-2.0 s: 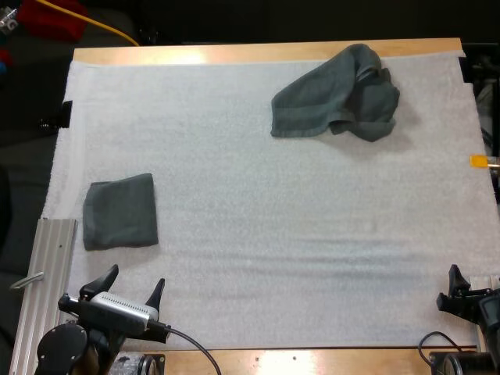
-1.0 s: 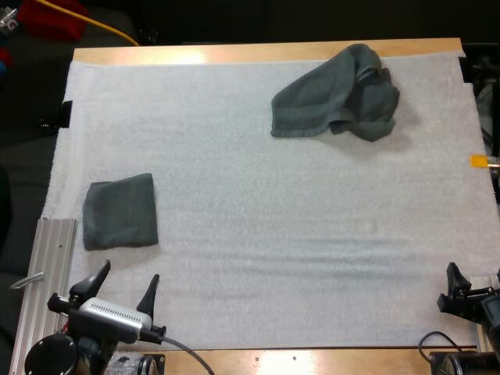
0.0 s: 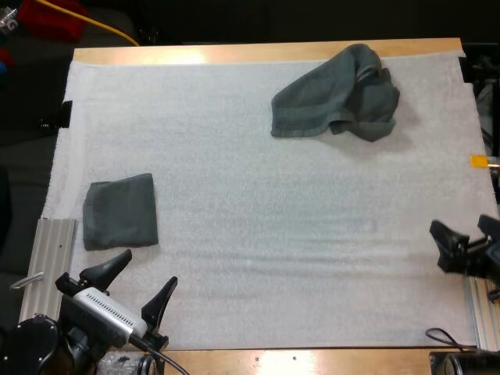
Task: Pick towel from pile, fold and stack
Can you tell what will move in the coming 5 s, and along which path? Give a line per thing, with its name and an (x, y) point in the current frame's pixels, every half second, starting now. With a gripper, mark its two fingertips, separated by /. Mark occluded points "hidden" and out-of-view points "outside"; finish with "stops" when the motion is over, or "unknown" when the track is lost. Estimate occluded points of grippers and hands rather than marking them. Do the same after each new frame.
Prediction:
dark grey towel: (327, 95) (327, 95) (327, 95) (327, 95) (327, 95) (327, 95) (327, 95) (331, 94) (340, 90) (321, 122) (305, 167)
robot's left gripper: (133, 258)/(173, 280) (133, 258)/(173, 280) (133, 258)/(173, 280) (133, 258)/(173, 280) (133, 258)/(173, 280) (133, 258)/(173, 280) (134, 260)/(173, 281) (138, 266)/(176, 288) (140, 265)/(178, 288) stops
robot's right gripper: (437, 229)/(486, 212) (416, 169)/(458, 157) (372, 145)/(409, 141) (351, 127)/(383, 132) (340, 114)/(369, 125) (326, 99)/(352, 114) (322, 96)/(345, 113) (329, 96)/(331, 97) (332, 75)/(333, 75) (334, 92)/(335, 92) (303, 132)/(304, 132)

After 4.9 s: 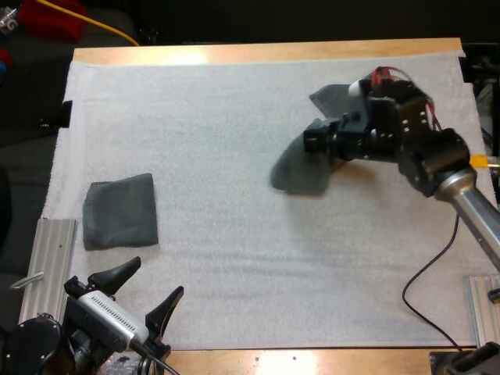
dark grey towel: (307, 161) (295, 192) (292, 218) (289, 239) stops
robot's left gripper: (142, 266)/(179, 289) (142, 266)/(179, 289) (144, 267)/(181, 291) (145, 267)/(181, 291) (145, 267)/(181, 291) (147, 270)/(183, 294) (151, 278)/(186, 302) (152, 281)/(186, 304) (157, 292)/(189, 314) stops
robot's right gripper: (310, 128)/(310, 128) (278, 173)/(287, 165) (253, 216)/(277, 184) (287, 263)/(311, 233) (334, 249)/(364, 213) (352, 267)/(385, 234) (336, 267)/(369, 242) (336, 263)/(364, 248) (325, 266)/(348, 256) (316, 256)/(340, 250) (313, 256)/(335, 251)

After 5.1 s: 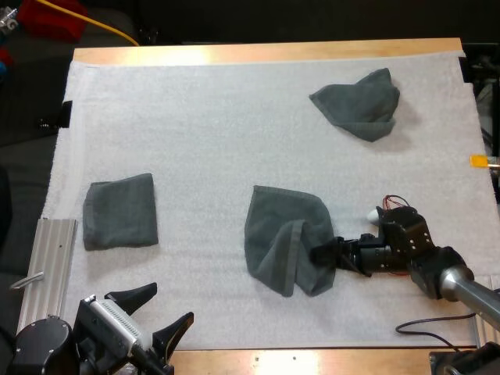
robot's left gripper: (158, 292)/(190, 315) (158, 292)/(190, 315) (158, 292)/(190, 315) (158, 292)/(190, 315) (158, 293)/(190, 316) (160, 293)/(191, 317) (160, 293)/(191, 317) (160, 293)/(191, 317) (160, 293)/(191, 317) (163, 296)/(193, 320) (177, 289)/(204, 311)
robot's right gripper: (315, 256)/(338, 252) (314, 257)/(331, 255) (324, 253)/(327, 253) (324, 255)/(325, 254) (318, 258)/(326, 256) (319, 251)/(328, 248) (319, 251)/(330, 248) (322, 256)/(332, 252) (326, 262)/(336, 259) (327, 257)/(328, 257) (347, 248)/(348, 248)

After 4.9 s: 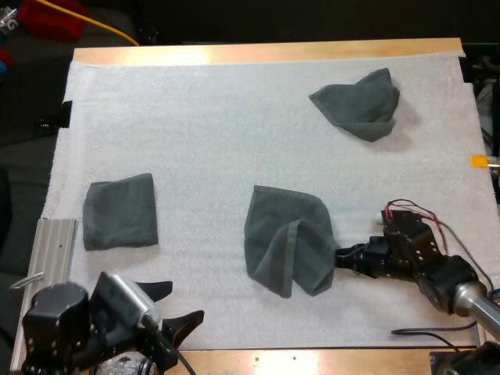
dark grey towel: (290, 240) (299, 243) (309, 246) (312, 247) (312, 247) (312, 247) (312, 247) (312, 247) (312, 247) (313, 244) (318, 232)
robot's left gripper: (173, 290)/(201, 312) (202, 279)/(227, 305) (247, 272)/(269, 306) (270, 282)/(293, 313) (275, 291)/(306, 304) (285, 288)/(315, 296) (293, 295)/(322, 301) (300, 293)/(328, 297) (310, 293)/(322, 294) (308, 288)/(309, 288) (259, 237)/(260, 237)
robot's right gripper: (341, 251)/(342, 250) (377, 251)/(378, 251) (404, 262)/(405, 261) (410, 266)/(411, 266) (412, 270)/(413, 269) (411, 270)/(412, 270) (411, 271)/(412, 270) (411, 271)/(412, 270) (411, 271)/(412, 270) (410, 268)/(411, 267) (399, 219)/(400, 218)

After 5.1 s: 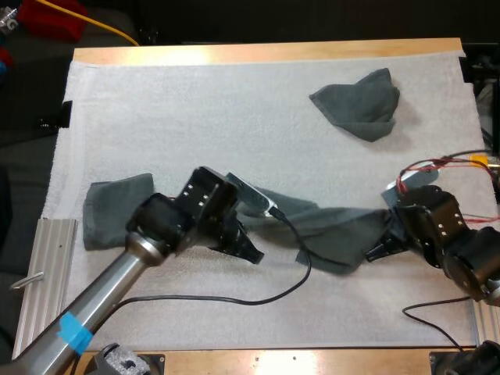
dark grey towel: (319, 229) (306, 223) (310, 245) (314, 269) (314, 289) (310, 269) (302, 247) (298, 236) (298, 229) (297, 224) (297, 221)
robot's left gripper: (250, 230)/(251, 230) (243, 214)/(244, 214) (243, 247)/(244, 248) (246, 286)/(247, 286) (247, 294)/(247, 294) (242, 256)/(243, 256) (248, 234)/(249, 235) (249, 210)/(250, 210) (258, 194)/(259, 195) (254, 179)/(259, 181) (228, 155)/(261, 163)
robot's right gripper: (390, 212)/(391, 210) (366, 204)/(367, 202) (372, 226)/(373, 224) (374, 259)/(375, 258) (376, 261)/(376, 259) (361, 218)/(362, 217) (357, 187)/(358, 186) (361, 165)/(362, 163) (365, 152)/(366, 151) (355, 149)/(356, 148) (342, 144)/(365, 123)

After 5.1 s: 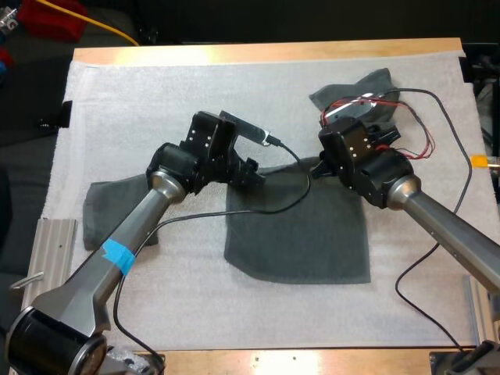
robot's left gripper: (229, 152)/(262, 160) (219, 164)/(253, 173) (212, 196)/(246, 205) (200, 215)/(235, 223) (188, 227)/(224, 236) (178, 253)/(213, 264) (186, 262)/(218, 276) (189, 264)/(220, 278) (189, 264)/(220, 278) (192, 267)/(222, 282) (192, 267)/(222, 282)
robot's right gripper: (342, 145)/(369, 120) (354, 165)/(381, 136) (353, 175)/(385, 148) (355, 187)/(390, 161) (374, 205)/(414, 181) (384, 235)/(428, 210) (395, 246)/(439, 223) (378, 268)/(416, 247) (364, 272)/(399, 258) (357, 275)/(385, 274) (355, 267)/(382, 271)

